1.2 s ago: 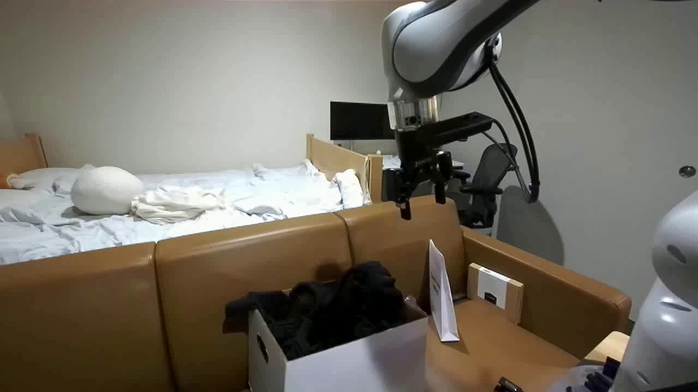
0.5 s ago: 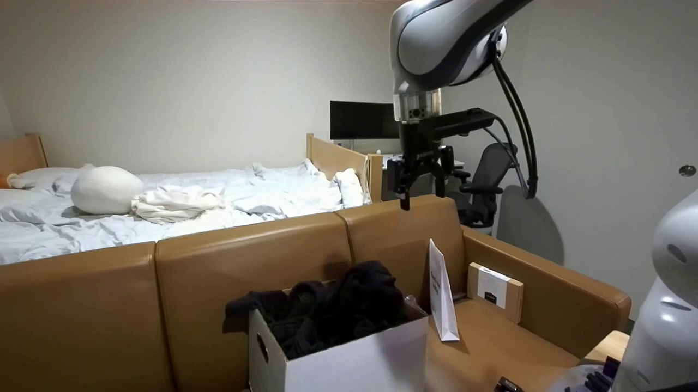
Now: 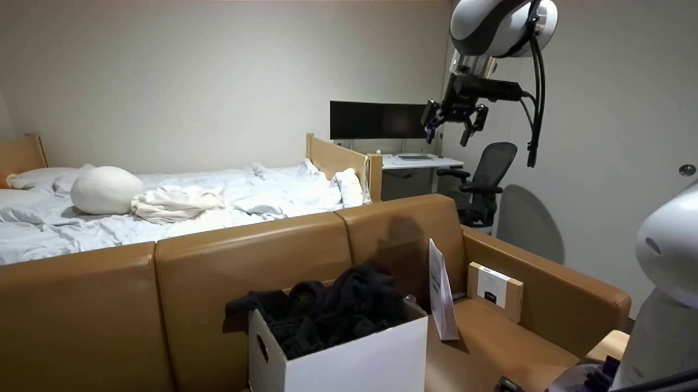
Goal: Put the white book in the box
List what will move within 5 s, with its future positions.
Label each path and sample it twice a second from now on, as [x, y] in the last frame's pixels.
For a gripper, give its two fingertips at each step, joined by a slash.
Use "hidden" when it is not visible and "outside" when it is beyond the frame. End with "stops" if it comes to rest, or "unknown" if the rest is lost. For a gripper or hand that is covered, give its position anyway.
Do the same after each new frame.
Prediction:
white book with black lettering: [442, 291] [442, 291] [442, 291] [442, 291] [442, 291] [442, 291] [440, 293] [443, 295] [444, 289] [446, 277] [447, 264]
gripper: [461, 147]/[430, 144] [467, 161]/[437, 155] [467, 170]/[438, 166] [463, 215]/[437, 212] [459, 219]/[433, 216] [459, 255]/[433, 255] [452, 267]/[431, 270] [453, 273]/[443, 274] [453, 273]/[451, 273] [456, 255]/[455, 255] [459, 242]/[458, 242]

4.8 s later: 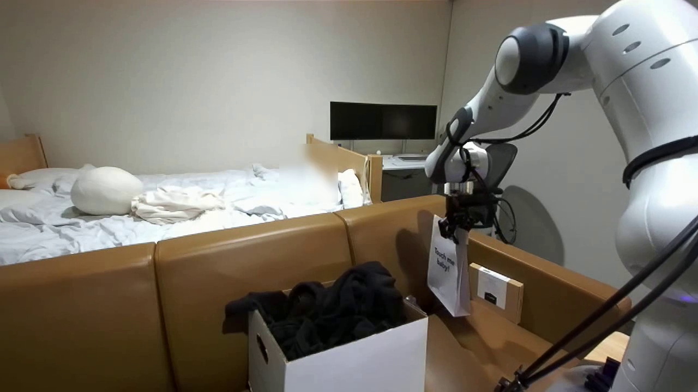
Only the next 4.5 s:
white book with black lettering: [448, 267] [445, 258] [447, 234] [410, 219] [381, 233] [352, 247] [328, 262] [330, 280] [335, 279] [337, 280]
gripper: [458, 246]/[456, 246] [464, 235]/[463, 236] [479, 207]/[479, 208] [438, 190]/[438, 190] [395, 218]/[395, 218] [367, 224]/[367, 224] [353, 231]/[353, 231] [354, 250]/[352, 250] [373, 246]/[362, 245] [397, 214]/[377, 215]

